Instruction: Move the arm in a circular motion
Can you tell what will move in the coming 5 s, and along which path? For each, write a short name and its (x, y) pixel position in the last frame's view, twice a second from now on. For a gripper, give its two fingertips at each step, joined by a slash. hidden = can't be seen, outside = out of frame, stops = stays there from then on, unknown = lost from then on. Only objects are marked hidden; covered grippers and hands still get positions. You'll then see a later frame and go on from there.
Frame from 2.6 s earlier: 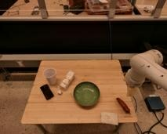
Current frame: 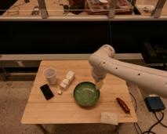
robot's right gripper: (97, 87)/(93, 73) (85, 83)/(80, 70) (83, 73)/(78, 61) (85, 75)/(80, 63) (88, 80)/(83, 67) (90, 75)/(85, 63) (89, 79)/(84, 66) (88, 78)/(82, 65) (86, 75)/(80, 63) (96, 78)/(94, 64) (113, 84)/(113, 69)

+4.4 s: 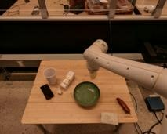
robot's right gripper: (92, 77)/(89, 64) (110, 82)/(110, 67) (123, 97)/(123, 81) (118, 100)/(115, 84) (99, 95)/(92, 81) (82, 85)/(72, 75) (75, 74)/(65, 66) (75, 74)/(65, 65) (80, 78)/(70, 69) (87, 86)/(77, 75) (90, 79)/(80, 68)

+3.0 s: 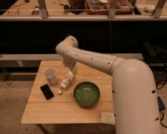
robot's right gripper: (75, 74)/(65, 66) (75, 74)/(65, 65) (80, 78)/(70, 69) (87, 86)/(77, 75) (90, 79)/(80, 68) (89, 73)/(80, 63) (99, 70)/(97, 57) (107, 73)/(113, 62) (108, 76)/(116, 67) (99, 87)/(107, 75) (87, 86)/(94, 73)

